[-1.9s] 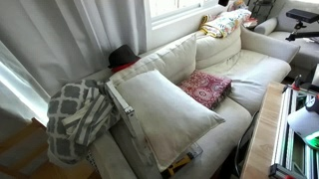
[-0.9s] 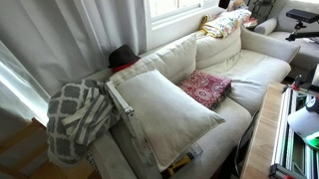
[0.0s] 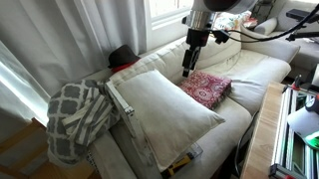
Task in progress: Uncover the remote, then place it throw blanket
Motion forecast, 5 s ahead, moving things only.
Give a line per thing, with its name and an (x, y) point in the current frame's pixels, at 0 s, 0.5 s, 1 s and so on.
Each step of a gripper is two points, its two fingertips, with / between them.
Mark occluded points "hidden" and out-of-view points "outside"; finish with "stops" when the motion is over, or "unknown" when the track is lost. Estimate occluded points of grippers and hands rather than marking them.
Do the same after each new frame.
gripper: (191, 69)/(186, 76) (187, 77)/(182, 83) (187, 77)/(182, 83) (187, 77)/(182, 83) (193, 81)/(192, 85) (189, 87)/(187, 89) (185, 90)/(181, 90) (181, 92)/(178, 89) (178, 93)/(177, 91) (177, 89)/(177, 89) (173, 84)/(173, 84)

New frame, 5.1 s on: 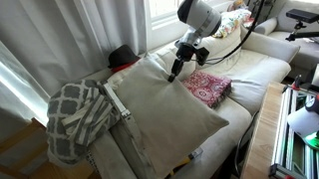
off-white pillow: (165, 114) (159, 111) (158, 111) (156, 107) (156, 92) (151, 96) (146, 102) (146, 103) (150, 99) (154, 96) (157, 96)
gripper: (171, 83)/(171, 83) (156, 79)/(155, 79) (155, 78)/(155, 78) (151, 74)/(151, 74) (140, 65)/(139, 65) (136, 70)/(135, 70) (131, 71)/(130, 71) (122, 72)/(121, 72) (132, 65)/(130, 65) (137, 62)/(135, 62) (140, 59)/(138, 59)

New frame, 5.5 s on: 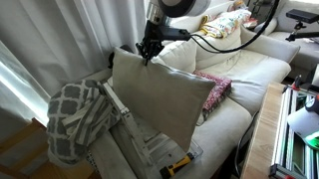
off-white pillow: (160, 95) (153, 99) (146, 103) (140, 107) (138, 107) (137, 106) (138, 106) (140, 108) stops
gripper: (147, 64)/(145, 64) (146, 64)/(144, 65) (127, 75)/(125, 75) (117, 78)/(115, 78) (113, 79)/(111, 79) (110, 76)/(108, 76) (113, 80)/(111, 80) (119, 81)/(109, 82) (127, 72)/(111, 77) (128, 66)/(113, 70) (142, 52)/(131, 56)

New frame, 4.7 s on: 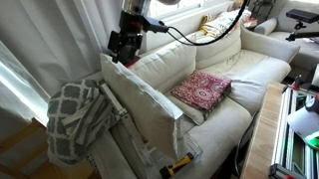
gripper: (130, 59)/(116, 63) (153, 57)/(145, 62) (167, 71)/(163, 78) (168, 73)/(164, 80) (171, 91)/(169, 99) (167, 97)/(164, 106) (168, 103)/(164, 113) (166, 103)/(162, 113) (162, 102)/(157, 111) (161, 104)/(157, 109) (164, 100)/(160, 104)

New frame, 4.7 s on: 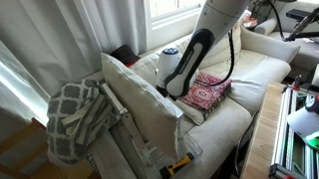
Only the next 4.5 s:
small black remote: hidden hidden hidden (170, 93) (182, 90) (191, 88) (191, 91) (192, 93) stops
gripper: (161, 103)/(158, 108) (167, 94)/(163, 98) (168, 93)/(164, 96) (168, 92)/(164, 96) (183, 85)/(179, 88) (192, 88)/(188, 90) (193, 92)/(189, 94) (192, 88)/(186, 92) (195, 77)/(186, 81) (204, 70)/(194, 74)

